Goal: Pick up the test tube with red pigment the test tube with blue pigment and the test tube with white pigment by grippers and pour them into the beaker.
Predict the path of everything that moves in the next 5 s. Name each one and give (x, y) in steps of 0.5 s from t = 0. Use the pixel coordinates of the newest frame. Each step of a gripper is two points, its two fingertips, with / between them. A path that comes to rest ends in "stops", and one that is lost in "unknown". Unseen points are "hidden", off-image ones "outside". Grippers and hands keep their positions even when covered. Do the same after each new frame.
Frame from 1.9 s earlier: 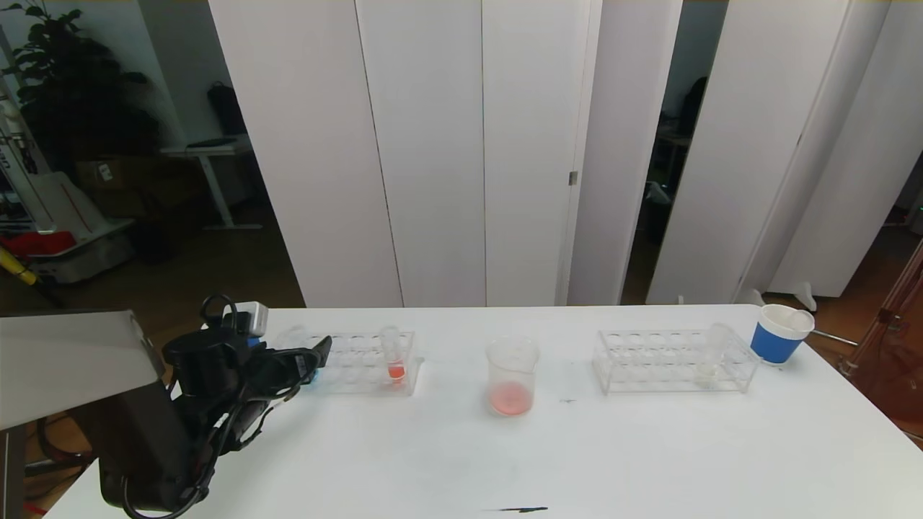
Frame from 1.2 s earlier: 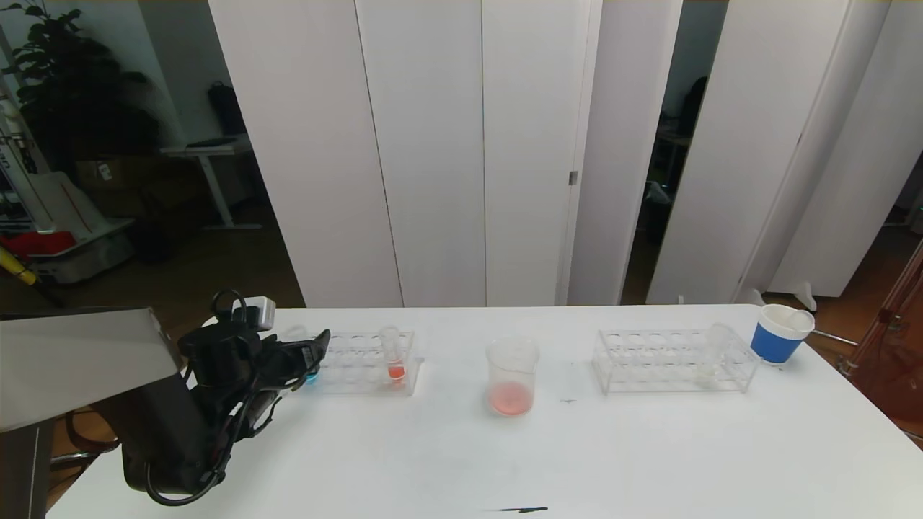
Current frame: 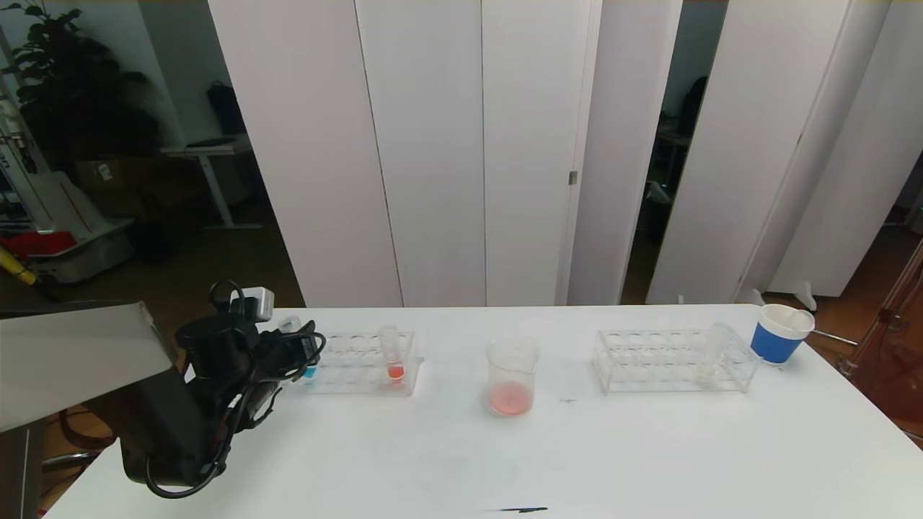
test tube with blue pigment: (300, 349) (291, 338) (279, 310) (268, 280) (331, 276) (400, 274) (463, 267) (500, 273) (498, 275) (492, 278) (489, 277)
black robot gripper: (281, 330)/(313, 320) (270, 319)/(305, 311) (257, 292)/(292, 284) (243, 264)/(279, 257) (315, 256)/(350, 255) (392, 248)/(426, 255) (466, 238)/(490, 252) (511, 246)/(527, 265) (514, 256)/(526, 278) (510, 260)/(520, 283) (509, 258)/(517, 281)

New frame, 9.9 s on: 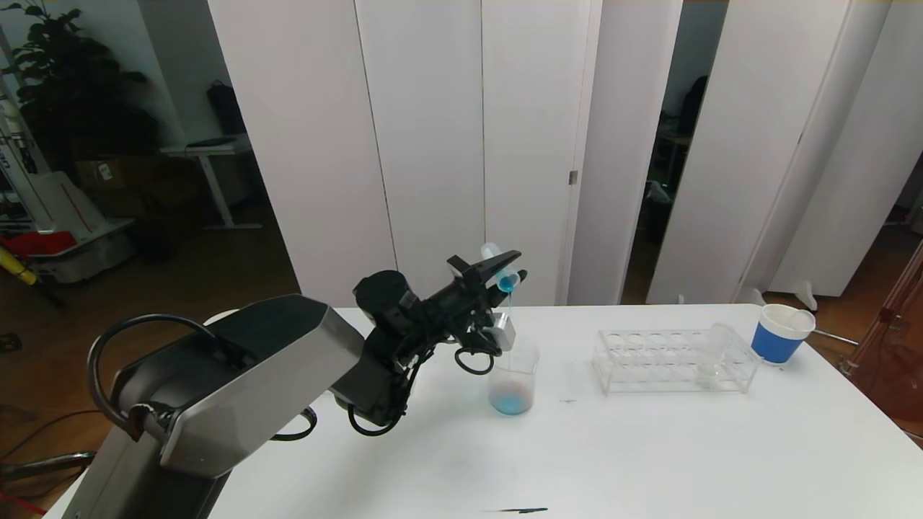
test tube with blue pigment: (499, 268) (498, 265) (498, 262) (498, 261) (498, 261) (476, 255) (454, 249) (358, 237) (231, 234) (169, 226) (175, 234)
black robot gripper: (521, 252)/(526, 272) (521, 250)/(525, 270) (521, 248)/(525, 267) (521, 247)/(525, 267) (521, 247)/(525, 267) (491, 234)/(499, 257) (461, 221)/(474, 248) (347, 210)/(382, 212) (213, 209)/(257, 199) (152, 204)/(194, 193) (163, 215)/(200, 207)

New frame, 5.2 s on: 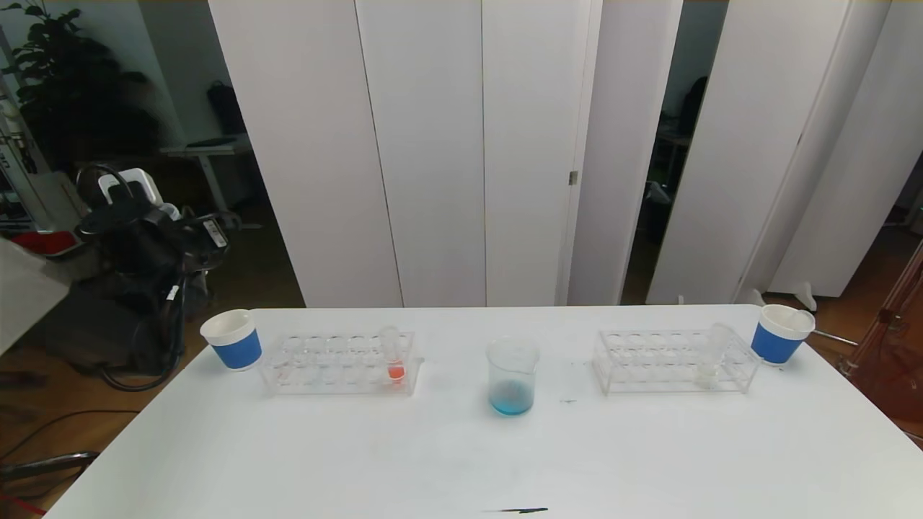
test tube with blue pigment: (186, 241) (213, 289) (220, 308) (225, 325) (226, 333) (226, 338) (225, 339) (230, 337) (233, 337) (229, 338) (237, 336)
black robot gripper: (176, 223)/(211, 216) (203, 275)/(236, 268) (207, 293)/(242, 286) (210, 308)/(247, 301) (204, 302)/(251, 296) (197, 291)/(254, 285) (161, 285)/(225, 278) (124, 326)/(195, 316) (94, 376)/(172, 363) outside outside

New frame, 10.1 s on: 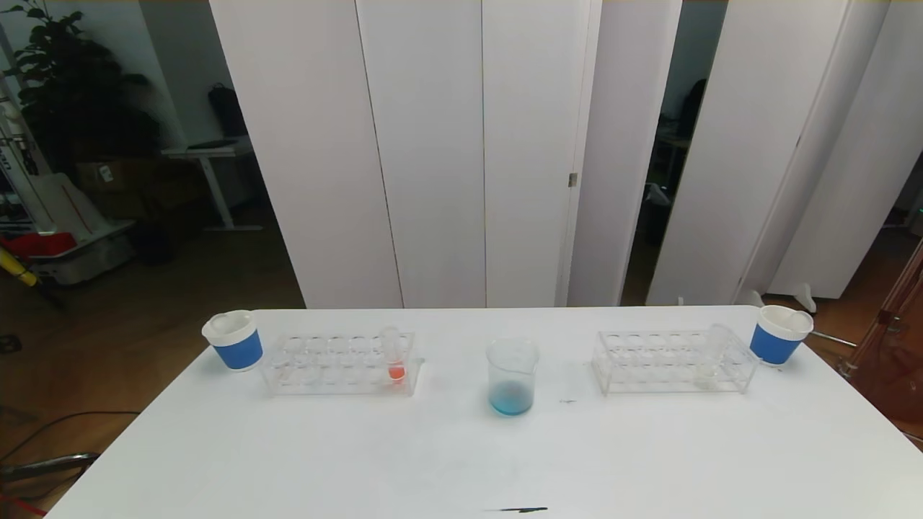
black robot gripper: outside outside outside outside outside outside (258, 304)/(342, 307) (290, 309)/(368, 310) (327, 324)/(397, 324) (348, 338)/(410, 337) (356, 345)/(414, 343)

